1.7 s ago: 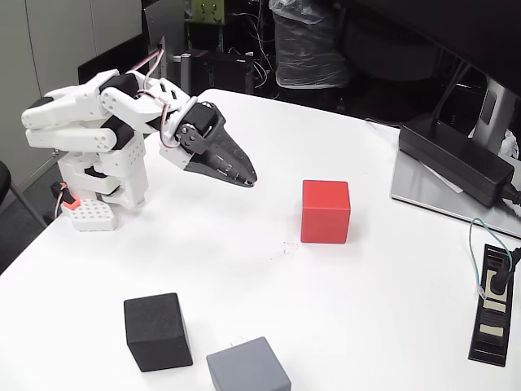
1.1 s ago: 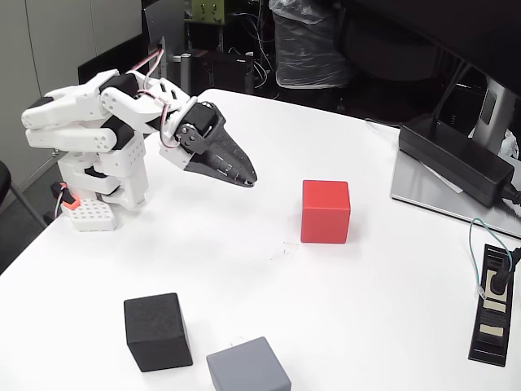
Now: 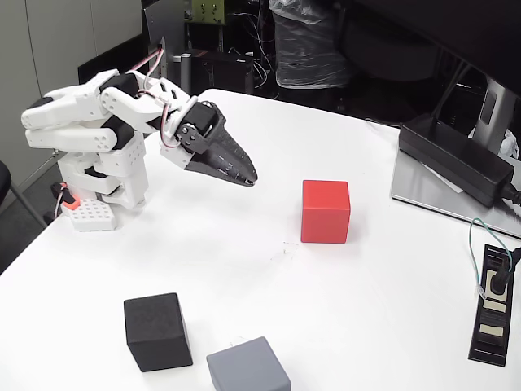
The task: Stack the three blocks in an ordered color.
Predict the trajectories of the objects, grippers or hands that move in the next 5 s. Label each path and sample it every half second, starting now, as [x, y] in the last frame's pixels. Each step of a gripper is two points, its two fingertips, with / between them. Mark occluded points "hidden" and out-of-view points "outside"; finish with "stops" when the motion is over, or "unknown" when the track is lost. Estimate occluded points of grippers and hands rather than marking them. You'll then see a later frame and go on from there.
gray cube: [249, 374] [249, 374] [249, 374] [249, 374] [249, 374] [249, 374] [249, 374] [249, 374] [255, 380] [260, 386] [255, 388]
robot gripper: [252, 185]/[256, 179] [252, 153]/[257, 140] [252, 121]/[258, 100] [252, 90]/[258, 61] [273, 193]/[298, 171] [231, 291]/[266, 277] [213, 329]/[267, 308] [192, 365]/[269, 327] [193, 382]/[278, 354] [200, 389]/[290, 374] [193, 389]/[286, 379]

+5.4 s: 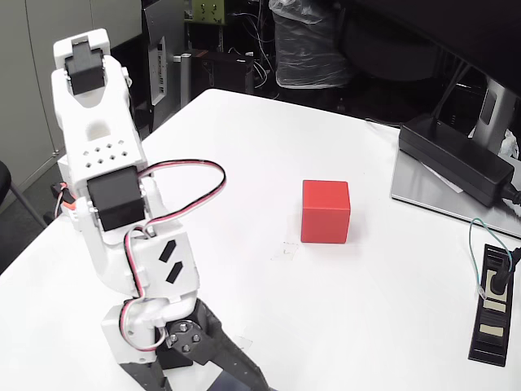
gray cube: [238, 389] [238, 389] [240, 389] [242, 389] [238, 388] [225, 384] [217, 381] [217, 381] [217, 381] [213, 381] [209, 380]
robot gripper: [179, 389]/[269, 389] [176, 389]/[267, 389] [193, 389]/[279, 389] [216, 389]/[296, 389] [215, 385]/[291, 389] [178, 372]/[253, 386] [151, 363]/[222, 387] [148, 372]/[218, 389] [166, 375]/[239, 389] [181, 375]/[253, 389] [182, 375]/[250, 389]

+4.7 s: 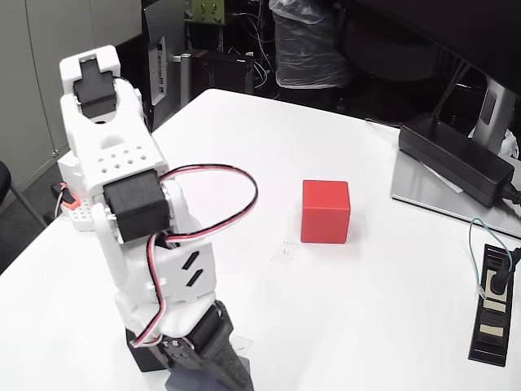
gray cube: [210, 381] [208, 379] [305, 249] [311, 139] [308, 126] [310, 133] [312, 142] [315, 153] [319, 163] [325, 165] [330, 167]
robot gripper: [184, 377]/[253, 389] [180, 373]/[248, 389] [264, 258]/[348, 229] [281, 155]/[337, 108] [288, 142]/[325, 97] [299, 148]/[322, 108] [308, 156]/[320, 119] [312, 168]/[323, 132] [316, 178]/[327, 143] [323, 180]/[332, 144] [327, 183]/[336, 145]

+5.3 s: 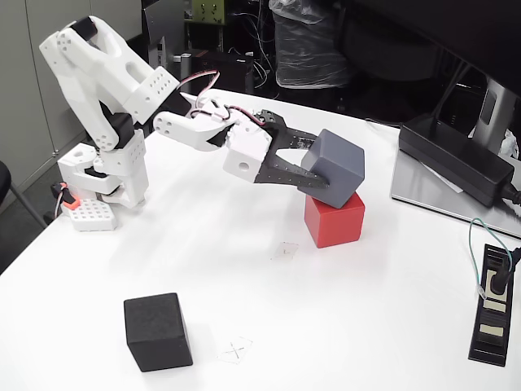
gray cube: [331, 168] [331, 175] [331, 182] stops
black cube: [157, 332] [157, 332] [157, 332] [157, 332] [157, 332] [157, 332] [157, 332] [157, 332] [157, 332] [176, 308] [200, 277]
robot gripper: [329, 184]/[338, 146] [326, 192]/[337, 153] [325, 192]/[335, 152] [318, 190]/[326, 141] [282, 196]/[316, 143] [240, 202]/[296, 137] [150, 218]/[231, 167] [103, 275]/[189, 242] [106, 313]/[189, 287] [132, 300]/[210, 271] [162, 275]/[234, 242]

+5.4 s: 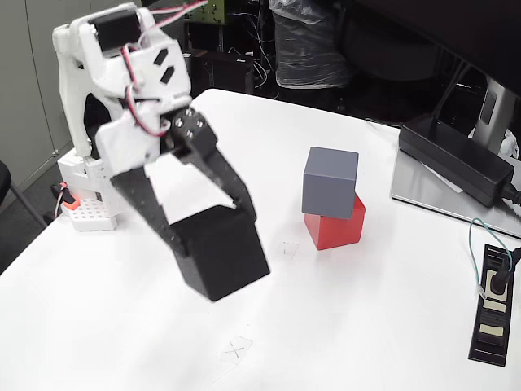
black cube: [219, 252] [276, 72] [308, 99] [316, 144] [319, 134] [320, 134] [321, 134] stops
robot gripper: [186, 256]/[254, 219] [258, 64]/[291, 35] [294, 93]/[313, 61] [300, 140]/[318, 110] [309, 129]/[320, 103] [307, 134]/[317, 108] [306, 138]/[316, 109] [306, 121]/[313, 96] [302, 72]/[309, 35] [271, 99]/[282, 64] [268, 138]/[268, 131]

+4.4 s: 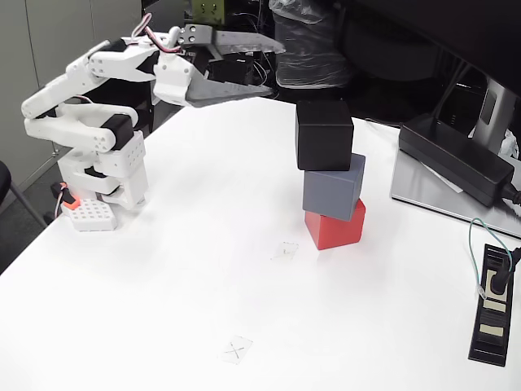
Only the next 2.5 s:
robot gripper: [272, 91]/[285, 50] [269, 129]/[269, 121] [263, 178]/[265, 171] [257, 179]/[260, 173] stops

